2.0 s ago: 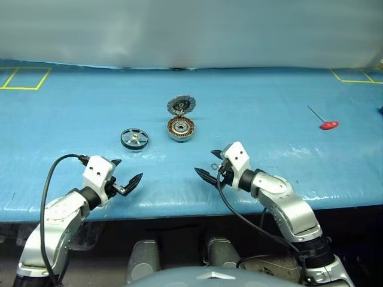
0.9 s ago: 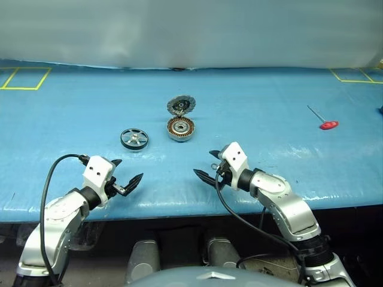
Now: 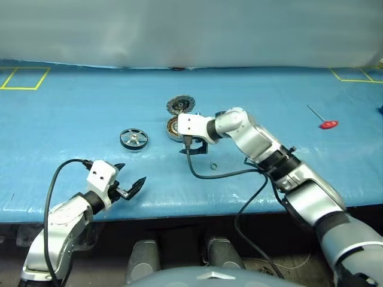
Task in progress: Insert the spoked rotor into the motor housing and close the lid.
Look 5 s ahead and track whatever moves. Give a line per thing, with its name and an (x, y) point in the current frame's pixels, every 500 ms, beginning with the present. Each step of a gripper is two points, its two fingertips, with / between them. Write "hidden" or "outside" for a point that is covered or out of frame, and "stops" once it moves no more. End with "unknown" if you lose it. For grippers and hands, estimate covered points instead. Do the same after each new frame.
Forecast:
motor housing with copper coils: (181, 129) (181, 129) (181, 129) (179, 129) (175, 134) (168, 144) (162, 161) (156, 167) (157, 167) stops
round gray motor lid: (181, 105) (179, 105) (178, 105) (178, 105) (174, 110) (168, 119) (163, 136) (154, 144) stops
spoked rotor: (134, 139) (131, 141) (131, 141) (131, 141) (129, 141) (126, 143) (123, 146) (122, 146) (124, 145) (127, 143) (127, 143)
small metal ring: (214, 166) (212, 166) (212, 166) (212, 166) (211, 166) (207, 167) (204, 169) hidden hidden (208, 170) (208, 170)
left gripper: (125, 164)/(146, 177) (127, 169)/(148, 182) (135, 172)/(156, 187) (135, 173)/(156, 188) (136, 173)/(157, 188) (138, 173)/(159, 188) (135, 176)/(156, 192) (135, 177)/(156, 193) (137, 175)/(158, 191) (139, 174)/(159, 191) (141, 175)/(160, 192)
right gripper: (182, 127)/(179, 152) (177, 120)/(177, 144) (178, 122)/(178, 145) (178, 127)/(178, 142) (175, 133)/(175, 144) (170, 144)/(170, 155) (165, 162)/(165, 174) (162, 166)/(160, 191) (163, 166)/(160, 193) (167, 162)/(164, 190) (169, 145)/(161, 170)

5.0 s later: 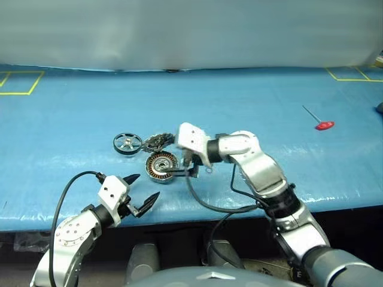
small metal ring: (208, 170) (208, 170) (208, 170) (208, 170) (185, 158) (168, 157) (160, 162) (160, 163) (160, 163) (160, 163) (163, 165)
right gripper: (169, 145)/(161, 170) (210, 152)/(192, 166) (212, 156)/(194, 169) (209, 164)/(201, 170) (186, 154)/(181, 159) (170, 153)/(165, 159) (163, 157)/(158, 161) (162, 159)/(157, 163) (162, 159)/(157, 164) (162, 159)/(157, 164) (164, 149)/(156, 158)

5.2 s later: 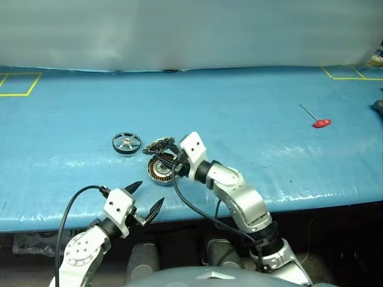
left gripper: (142, 181)/(165, 197) (143, 181)/(165, 198) (143, 181)/(165, 198) (143, 182)/(165, 198) (144, 182)/(165, 198) (121, 167)/(145, 183) (106, 145)/(124, 164) (109, 133)/(121, 150) (117, 128)/(125, 143) (122, 127)/(128, 141) (125, 128)/(129, 143)
right gripper: (165, 145)/(156, 156) (163, 158)/(160, 161) (163, 165)/(161, 167) (163, 166)/(161, 169) (169, 161)/(167, 164) (164, 156)/(161, 158) (167, 158)/(165, 161) (171, 165)/(169, 167) (174, 167)/(173, 169) stops

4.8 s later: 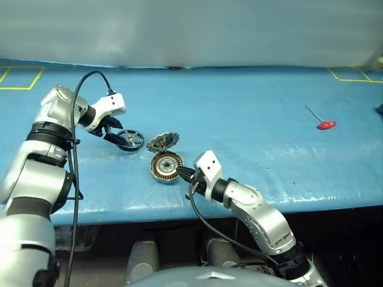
spoked rotor: (129, 141) (129, 141) (129, 141) (127, 142) (125, 141) (120, 138) (113, 141) (115, 153) (117, 166) (133, 166) (144, 166)
left gripper: (123, 129)/(128, 143) (127, 127)/(130, 143) (129, 130)/(131, 146) (128, 132)/(128, 149) (126, 132)/(127, 146) (120, 131)/(121, 142) (113, 134)/(114, 145) (113, 146)/(115, 158) (114, 158)/(116, 171) (131, 158)/(132, 172) (140, 158)/(143, 173)
right gripper: (178, 167)/(176, 169) (176, 166)/(174, 168) (176, 166)/(175, 169) (176, 166)/(175, 169) (176, 167)/(174, 169) (176, 166)/(174, 169) (175, 165)/(173, 168) stops

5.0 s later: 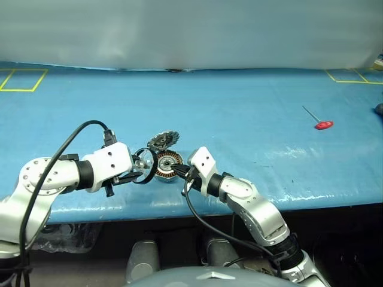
spoked rotor: (144, 166) (165, 163) (165, 157) (164, 157) (165, 159) stops
left gripper: (140, 158)/(143, 173) (160, 157)/(165, 170) (163, 151)/(167, 164) (162, 152)/(165, 164) (163, 154)/(165, 166) (164, 153)/(166, 165) (165, 152)/(167, 164) (166, 152)/(168, 164) (167, 151)/(170, 163) (167, 151)/(169, 164) (165, 152)/(166, 164)
right gripper: (172, 164)/(171, 167) (189, 158)/(187, 160) (190, 158)/(189, 161) (189, 159)/(188, 161) (190, 162)/(188, 165) (190, 165)/(189, 168) (190, 165)/(189, 168) (190, 165)/(189, 167) (190, 164)/(189, 166) stops

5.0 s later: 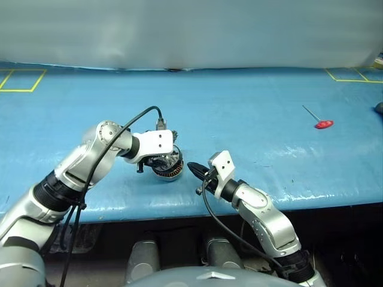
spoked rotor: (167, 159) (165, 160) (164, 161) (164, 161) (165, 163) (168, 166) (168, 166) (168, 166) (167, 166) stops
left gripper: (165, 152)/(166, 164) (163, 154)/(165, 166) (162, 154)/(163, 166) (162, 154)/(163, 166) (162, 154)/(164, 169) (164, 153)/(165, 175) (167, 161)/(168, 179) (169, 169)/(172, 171) (155, 178)/(158, 179) (155, 185)/(158, 186) (160, 185)/(162, 186)
right gripper: (189, 162)/(187, 164) (189, 162)/(187, 164) (189, 162)/(187, 164) (189, 162)/(187, 164) (189, 162)/(187, 164) (189, 162)/(188, 164) (192, 161)/(190, 163) (187, 147)/(186, 149) (165, 154)/(163, 156) (162, 159)/(160, 161) (160, 154)/(159, 156)

